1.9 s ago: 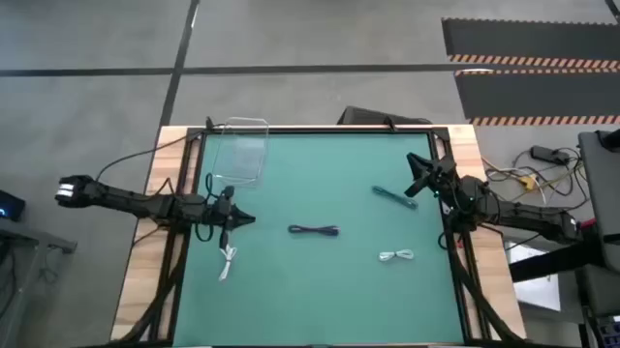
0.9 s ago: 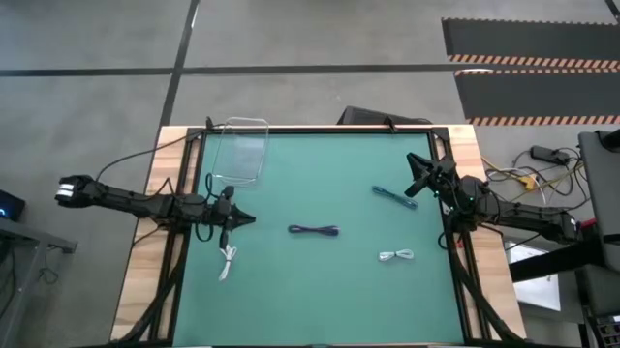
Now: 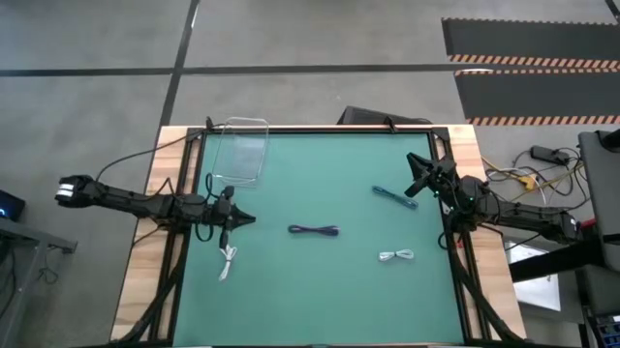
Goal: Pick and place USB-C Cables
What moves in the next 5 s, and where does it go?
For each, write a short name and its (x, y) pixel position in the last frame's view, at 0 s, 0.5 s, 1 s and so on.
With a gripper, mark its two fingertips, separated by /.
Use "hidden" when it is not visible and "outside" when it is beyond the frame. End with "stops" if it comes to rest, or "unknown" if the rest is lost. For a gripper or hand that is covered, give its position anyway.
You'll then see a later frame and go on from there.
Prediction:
robot's left gripper: (255, 220)/(255, 221) (255, 220)/(255, 221) (255, 220)/(255, 221) (254, 209)/(253, 209) (243, 198)/(243, 199) (241, 192)/(241, 192) (267, 185)/(267, 186) (291, 189)/(291, 190) (309, 206)/(309, 207) (314, 229)/(315, 229) (315, 237)/(315, 238)

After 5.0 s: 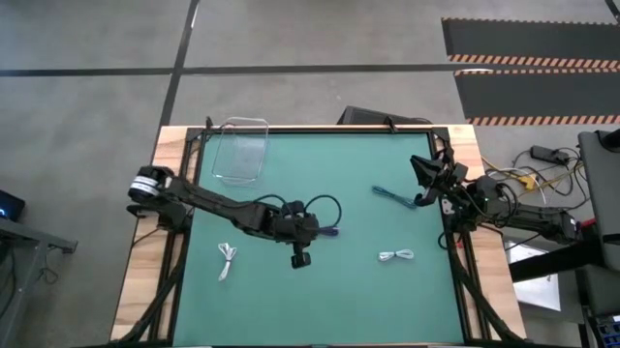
purple coiled cable: (313, 230) (313, 230) (313, 230) (313, 230) (313, 230) (313, 230) (313, 231) (314, 229) (310, 208) (285, 160) (255, 133)
robot's left gripper: (315, 237)/(315, 238) (321, 240)/(321, 241) (320, 232)/(321, 243) (319, 228)/(321, 240) (317, 225)/(319, 237) (313, 225)/(315, 237) (313, 229)/(314, 234) (314, 231)/(314, 232) (314, 214)/(315, 215) (286, 156)/(286, 157) (255, 124)/(257, 125)

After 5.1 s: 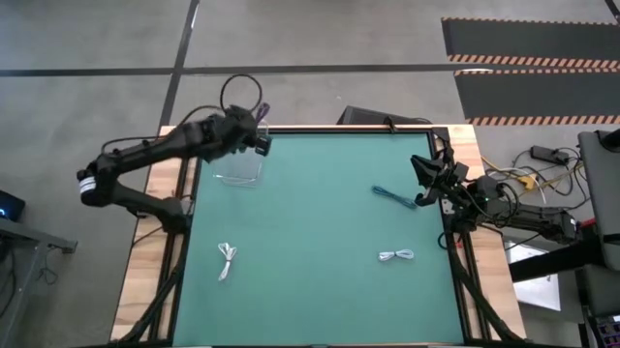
purple coiled cable: (249, 130) (232, 141) (235, 146) (239, 145) (242, 144) (244, 145) stops
robot's left gripper: (252, 128)/(253, 129) (224, 146)/(226, 147) (230, 154)/(232, 155) (238, 152)/(239, 153) (239, 149)/(241, 150) (243, 151)/(244, 151) stops

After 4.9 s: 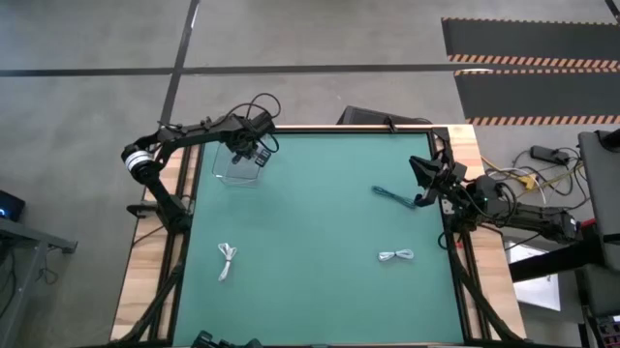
robot's left gripper: (245, 149)/(246, 150) (243, 148)/(248, 151) (243, 147)/(250, 152) (257, 148)/(263, 154) (276, 171)/(279, 180) (282, 177)/(285, 186) stops
robot's right gripper: (408, 160)/(409, 159) (408, 160)/(409, 159) (408, 160)/(408, 159) (405, 162)/(405, 161) (401, 164)/(401, 163) (397, 170)/(397, 169) (391, 173)/(391, 172) (384, 176)/(384, 176) (389, 190)/(389, 189) (388, 194)/(389, 192) (383, 199)/(389, 190)

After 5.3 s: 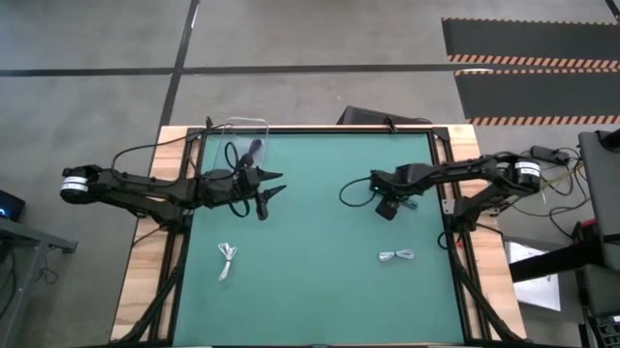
teal coiled cable: (394, 197) (394, 198) (393, 199) (379, 192) (349, 187) (326, 197) (318, 200) (317, 203) stops
robot's left gripper: (282, 175)/(286, 184) (283, 175)/(286, 184) (283, 176)/(286, 185) (285, 183)/(287, 193) (288, 187)/(290, 196) (300, 192)/(301, 202) (308, 198)/(310, 208) (322, 205)/(322, 214) (327, 208)/(327, 213) stops
robot's right gripper: (381, 199)/(388, 190) (381, 200)/(385, 193) (381, 198)/(381, 198) (373, 190)/(373, 190) (341, 180)/(341, 180) (320, 194)/(320, 194) (316, 200)/(316, 200) (317, 201)/(317, 201) (317, 202)/(317, 202) (317, 204)/(316, 198) (320, 204)/(318, 192)

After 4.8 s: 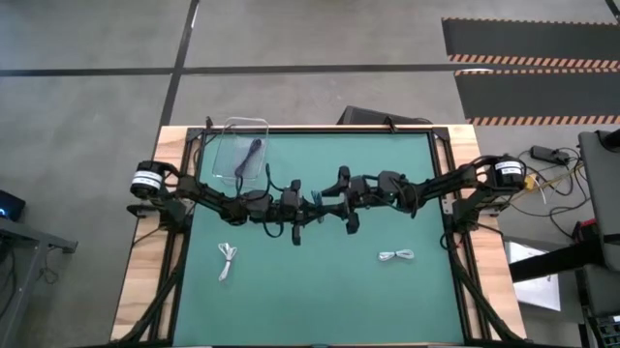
teal coiled cable: (318, 207) (318, 207) (319, 205) (319, 205) (319, 206) (311, 202) (298, 188) (280, 169) (261, 154) (246, 147) (242, 152)
robot's left gripper: (327, 211)/(327, 212) (327, 211)/(327, 212) (327, 208)/(327, 209) (325, 209)/(325, 209) (322, 213)/(323, 213) (310, 210)/(311, 211) (297, 192)/(298, 192) (274, 172)/(275, 173) (249, 155)/(250, 156) (238, 146)/(239, 147) (237, 150)/(237, 150)
robot's right gripper: (318, 204)/(316, 194) (327, 201)/(326, 189) (345, 194)/(347, 182) (355, 196)/(357, 184) stops

